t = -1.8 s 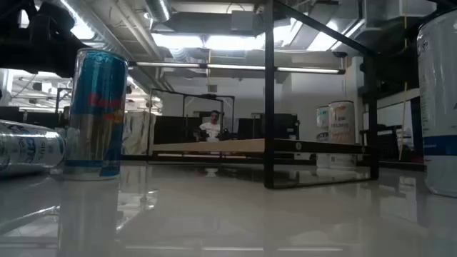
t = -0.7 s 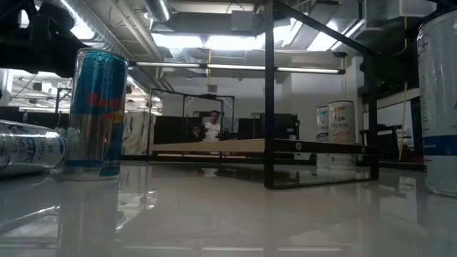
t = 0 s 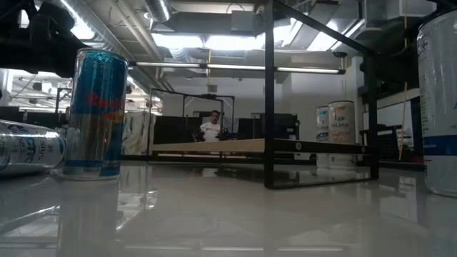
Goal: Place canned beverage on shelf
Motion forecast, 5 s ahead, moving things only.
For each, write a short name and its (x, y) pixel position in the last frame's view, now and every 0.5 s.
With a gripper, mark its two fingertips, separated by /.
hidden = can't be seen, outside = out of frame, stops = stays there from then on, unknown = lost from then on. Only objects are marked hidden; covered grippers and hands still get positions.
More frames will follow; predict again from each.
robot's left gripper: (123, 66)/(121, 62) (123, 66)/(121, 62) (123, 65)/(121, 62) (123, 68)/(122, 62) (122, 77)/(124, 62) (123, 59)/(123, 38) (121, 38)/(120, 17) (127, 23)/(132, 7) (139, 16)/(151, 7) (134, 33)/(149, 27) (103, 67)/(120, 64)

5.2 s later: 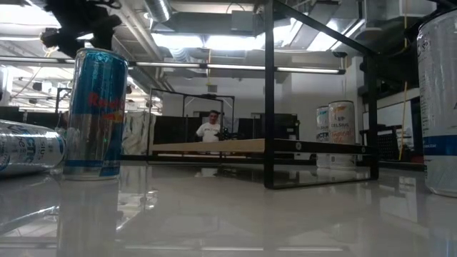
robot's left gripper: (96, 73)/(114, 69) (87, 83)/(106, 80) (83, 92)/(101, 93) (82, 92)/(99, 93) (80, 92)/(97, 94) (81, 99)/(97, 102) (85, 102)/(98, 105) (86, 102)/(97, 105) (96, 102)/(104, 102) (107, 98)/(112, 92) (124, 92)/(127, 83)

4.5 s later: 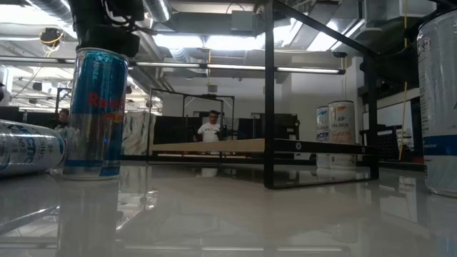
white Celsius Peach Vibe can: hidden hidden hidden (184, 49) (181, 71) (179, 92) (178, 104) (176, 110) stops
robot's left gripper: (107, 98)/(112, 92) (124, 92)/(127, 83) (145, 64)/(148, 51) (177, 35)/(179, 21) (185, 66)/(186, 59) (180, 79)/(181, 74) (182, 87)/(183, 82) (177, 95)/(177, 91) stops

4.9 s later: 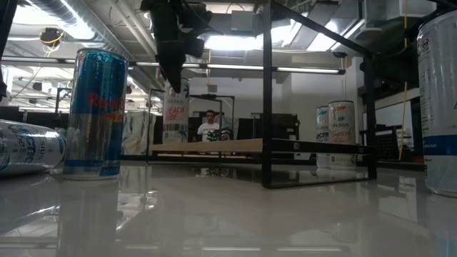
robot's left gripper: (176, 96)/(177, 94) (176, 96)/(177, 94) (175, 96)/(177, 93) (174, 85)/(177, 82) (167, 58)/(171, 52) (156, 34)/(161, 23) (160, 10)/outside (160, 30)/(157, 13) (161, 44)/(159, 28) stops
robot's right gripper: (365, 68)/(365, 68) (365, 68)/(365, 68) (365, 68)/(365, 68) (365, 68)/(365, 68) (365, 68)/(365, 68) (364, 49)/(364, 49) (374, 15)/(364, 32) outside/(368, 22) (349, 6)/(359, 22) (330, 12)/(344, 21) (323, 55)/(339, 61)

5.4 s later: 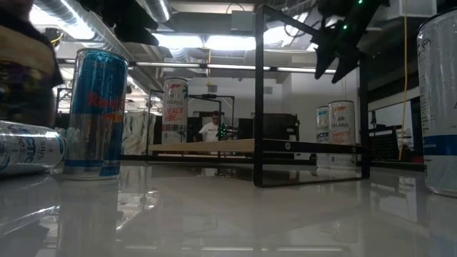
white and blue Celsius Arctic Vibe can: (328, 137) (328, 137) (328, 137) (328, 137) (326, 137) (323, 137) (316, 135) (308, 133) (302, 119) (300, 85) (309, 67)
robot's right gripper: (319, 79)/(336, 84) (317, 98)/(334, 102) (320, 109)/(336, 111) (320, 118)/(336, 119) (321, 118)/(335, 119) (321, 116)/(327, 119) (319, 114)/(316, 117) (312, 111)/(308, 114) (309, 99)/(302, 100) (304, 50)/(294, 57) (318, 30)/(301, 43)

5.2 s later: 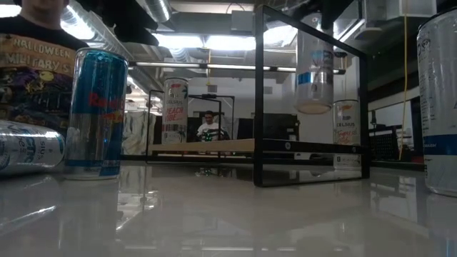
white and blue Celsius Arctic Vibe can: (315, 64) (323, 86) (323, 92) stops
robot's right gripper: (325, 28)/(307, 45) (330, 48)/(310, 63) (331, 56)/(310, 71) (332, 56)/(310, 72) (332, 57)/(311, 72) (329, 56)/(308, 72) (329, 56)/(308, 72) (334, 54)/(305, 75) (328, 41)/(300, 64) (337, 21)/(310, 42) (342, 36)/(328, 53)

